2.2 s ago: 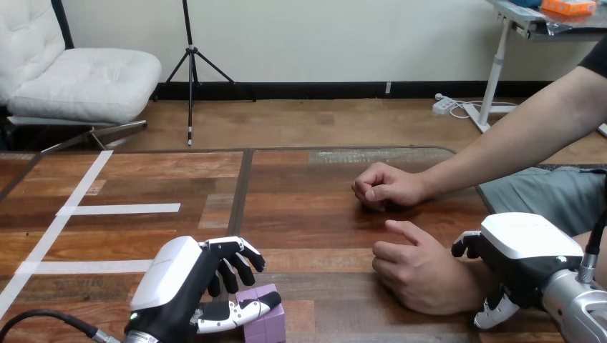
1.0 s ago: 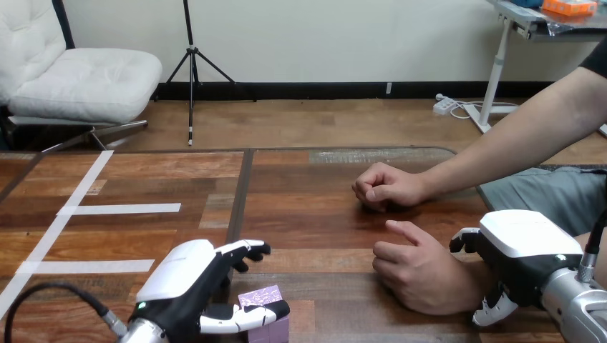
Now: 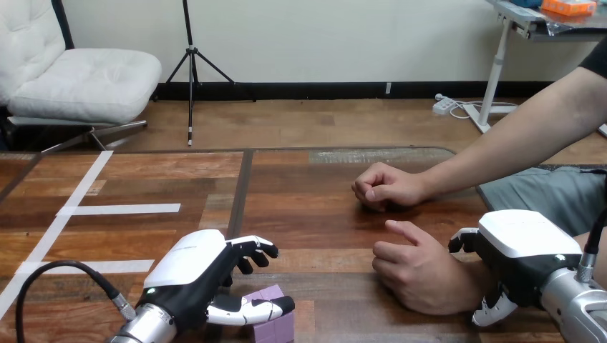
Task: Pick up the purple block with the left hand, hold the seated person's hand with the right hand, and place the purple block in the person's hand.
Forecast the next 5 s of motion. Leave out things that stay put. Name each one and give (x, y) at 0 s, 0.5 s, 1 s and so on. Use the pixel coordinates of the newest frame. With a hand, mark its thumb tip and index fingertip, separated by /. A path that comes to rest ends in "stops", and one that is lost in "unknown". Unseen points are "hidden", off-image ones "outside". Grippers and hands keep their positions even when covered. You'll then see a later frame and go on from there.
left robot hand: (293, 303)/(276, 255) (294, 303)/(277, 257) (294, 303)/(274, 258) (294, 304)/(273, 255) (293, 305)/(272, 252) (294, 302)/(272, 233) (296, 297)/(271, 212) (292, 291)/(263, 202) (289, 291)/(259, 201) (290, 296)/(259, 206) (293, 325)/(269, 234)

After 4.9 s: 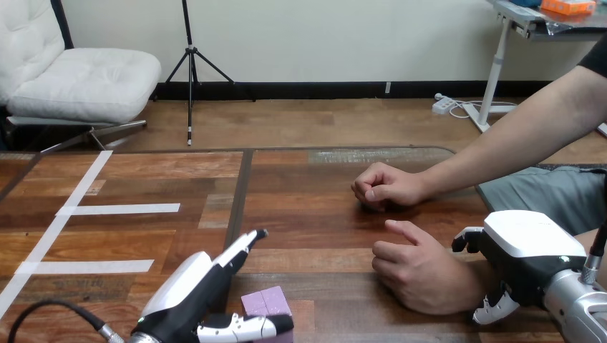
purple block: (268, 316) (268, 316) (268, 316) (268, 315) (268, 313) (268, 311) (262, 302) (256, 291) stops
left robot hand: (292, 323)/(267, 232) (295, 333)/(277, 241) (297, 336)/(281, 243) (298, 336)/(282, 248) (298, 335)/(283, 254) (299, 335)/(284, 260) (294, 323)/(279, 266) (288, 308)/(272, 272) stops

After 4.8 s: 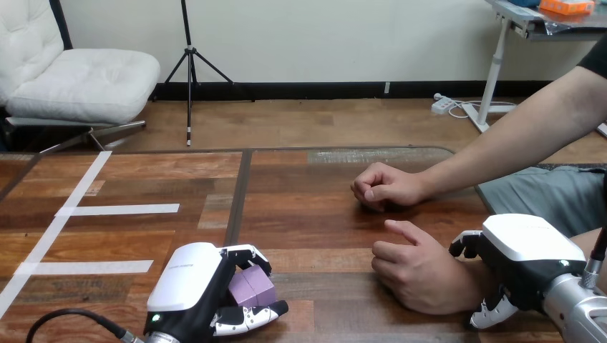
purple block: (252, 290) (251, 289) (269, 298) (280, 294) (290, 288) (295, 285) (295, 286) (296, 286) (295, 285) stops
left robot hand: (286, 307)/(269, 272) (290, 302)/(271, 270) (304, 317)/(285, 275) (316, 316)/(296, 269) (326, 312)/(307, 261) (331, 310)/(312, 258) (331, 311)/(312, 258) (332, 312)/(313, 258) (330, 311)/(312, 256) stops
right robot hand: (472, 323)/(452, 254) (472, 323)/(452, 254) (472, 323)/(452, 254) (472, 323)/(452, 254) (472, 323)/(452, 254) (473, 322)/(455, 255) (475, 320)/(459, 258) (478, 319)/(463, 260) (480, 320)/(467, 261) (483, 322)/(470, 262) (486, 323)/(473, 263)

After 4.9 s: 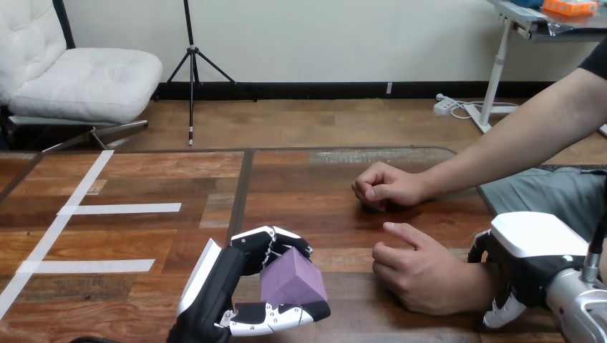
right robot hand: (486, 323)/(472, 262) (489, 324)/(475, 263) (492, 325)/(477, 263) (492, 322)/(479, 263) (490, 318)/(478, 262) (487, 316)/(477, 261) (484, 314)/(476, 260) (481, 311)/(474, 258) (477, 307)/(471, 255) (469, 299)/(468, 248) (464, 294)/(462, 244)
human hand (nearer to camera) on the right: (385, 226)/(375, 249) (386, 225)/(375, 248) (387, 224)/(376, 247) (388, 223)/(377, 246) (388, 223)/(377, 245) (388, 223)/(377, 245) (386, 223)/(376, 246) (381, 224)/(373, 247) (374, 225)/(364, 250) (365, 220)/(341, 256) (364, 221)/(337, 272)

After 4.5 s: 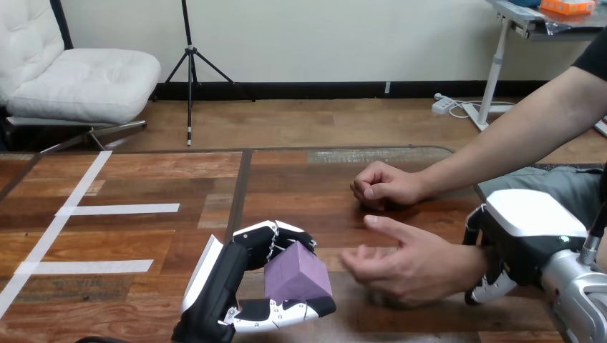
purple block: (298, 276) (298, 276) (298, 276) (299, 276) (300, 276) (300, 276) (303, 275) (318, 272) (335, 264) (346, 258) (346, 257)
left robot hand: (334, 305)/(315, 247) (334, 305)/(315, 247) (335, 304)/(316, 247) (335, 304)/(316, 246) (336, 305)/(317, 246) (336, 305)/(317, 246) (339, 305)/(320, 246) (354, 301)/(334, 242) (370, 296)/(352, 235) (382, 291)/(366, 230) (383, 289)/(367, 228)
right robot hand: (469, 299)/(468, 248) (464, 294)/(462, 244) (459, 289)/(456, 239) (454, 285)/(450, 236) (450, 283)/(445, 234) (446, 282)/(440, 232) (442, 280)/(435, 230) (438, 279)/(430, 229) (436, 281)/(428, 229) (432, 278)/(424, 226) (427, 274)/(419, 222)
human hand (nearer to camera) on the right: (365, 220)/(341, 256) (364, 221)/(337, 272) (363, 222)/(332, 289) (362, 223)/(328, 302) (359, 224)/(328, 303) (355, 225)/(327, 304) (351, 226)/(329, 306) (347, 228)/(329, 313) (355, 235)/(324, 316) (365, 243)/(331, 311) (362, 248)/(332, 307)

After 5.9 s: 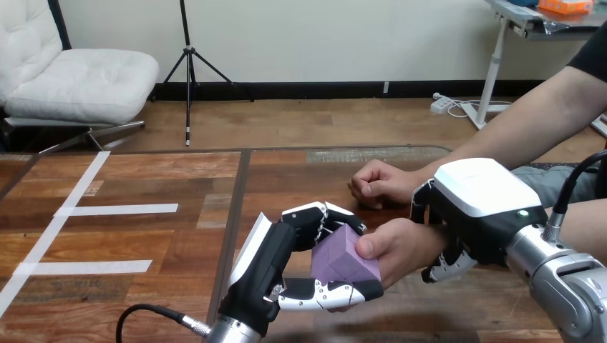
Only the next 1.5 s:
right robot hand: (424, 276)/(415, 225) (424, 275)/(415, 223) (425, 275)/(411, 217) (428, 278)/(407, 210)

